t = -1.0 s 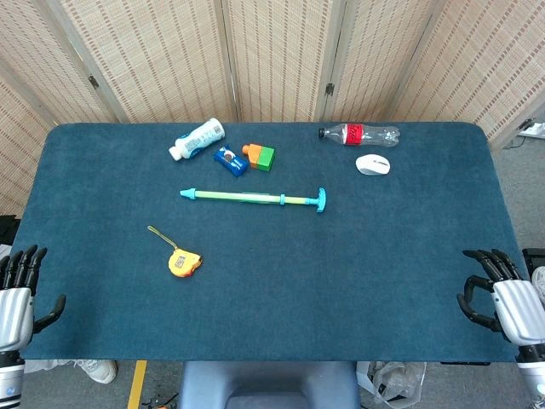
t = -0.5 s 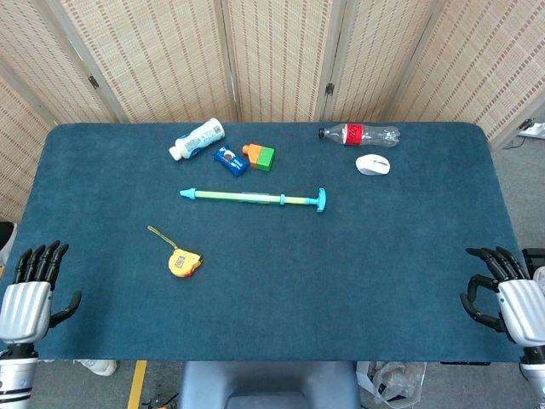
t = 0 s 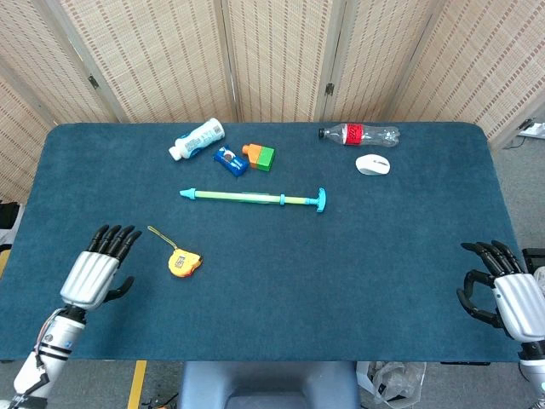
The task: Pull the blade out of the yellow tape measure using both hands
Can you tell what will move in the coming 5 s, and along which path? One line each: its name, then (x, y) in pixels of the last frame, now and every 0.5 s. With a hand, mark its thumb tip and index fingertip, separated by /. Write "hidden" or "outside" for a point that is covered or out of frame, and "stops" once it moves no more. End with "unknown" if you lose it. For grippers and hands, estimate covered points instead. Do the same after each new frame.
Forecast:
yellow tape measure: (184, 263) (184, 263) (184, 263) (186, 262) (183, 259) (187, 253) (198, 253) (219, 256) (228, 255) (232, 257) (235, 259)
left robot hand: (132, 278)/(141, 232) (159, 274)/(176, 234) (175, 276)/(189, 245) (183, 273)/(196, 249) (182, 270)/(193, 245) (185, 266)/(196, 239) (195, 268)/(208, 237) (214, 272)/(228, 239) (224, 270)/(238, 238) (227, 272)/(241, 239) (231, 273)/(244, 241)
right robot hand: (458, 290)/(468, 295) (458, 289)/(467, 294) (456, 290)/(466, 294) (459, 291)/(468, 296) (456, 290)/(464, 295) (419, 283)/(427, 285) (351, 267)/(359, 266) (295, 261)/(301, 258) (276, 268)/(264, 243) (270, 268)/(257, 237) (265, 273)/(254, 245)

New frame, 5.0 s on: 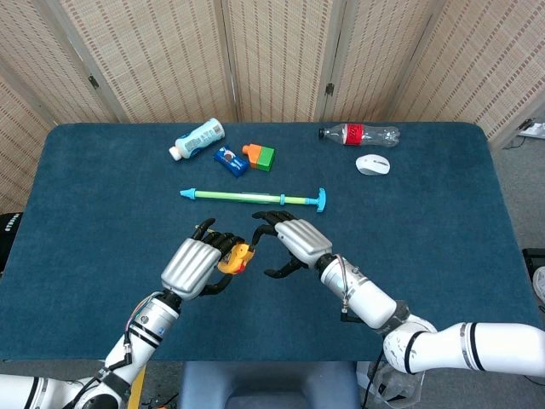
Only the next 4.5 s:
yellow tape measure: (235, 259) (237, 260) (236, 259) (234, 258) (235, 260) (235, 261) (230, 260) (212, 254) (193, 250) (183, 249)
left robot hand: (231, 273)/(244, 241) (232, 275)/(246, 243) (230, 273)/(244, 242) (228, 271)/(240, 240) (229, 274)/(242, 243) (229, 275)/(242, 244) (223, 273)/(237, 243) (207, 268)/(219, 238) (189, 264)/(199, 234) (179, 263)/(189, 233)
right robot hand: (265, 273)/(254, 245) (262, 273)/(251, 246) (263, 273)/(254, 249) (265, 272)/(263, 256) (262, 269)/(263, 256) (259, 264)/(263, 257) (262, 260)/(267, 257) (276, 259)/(280, 255) (299, 258)/(303, 254) (326, 259)/(329, 253)

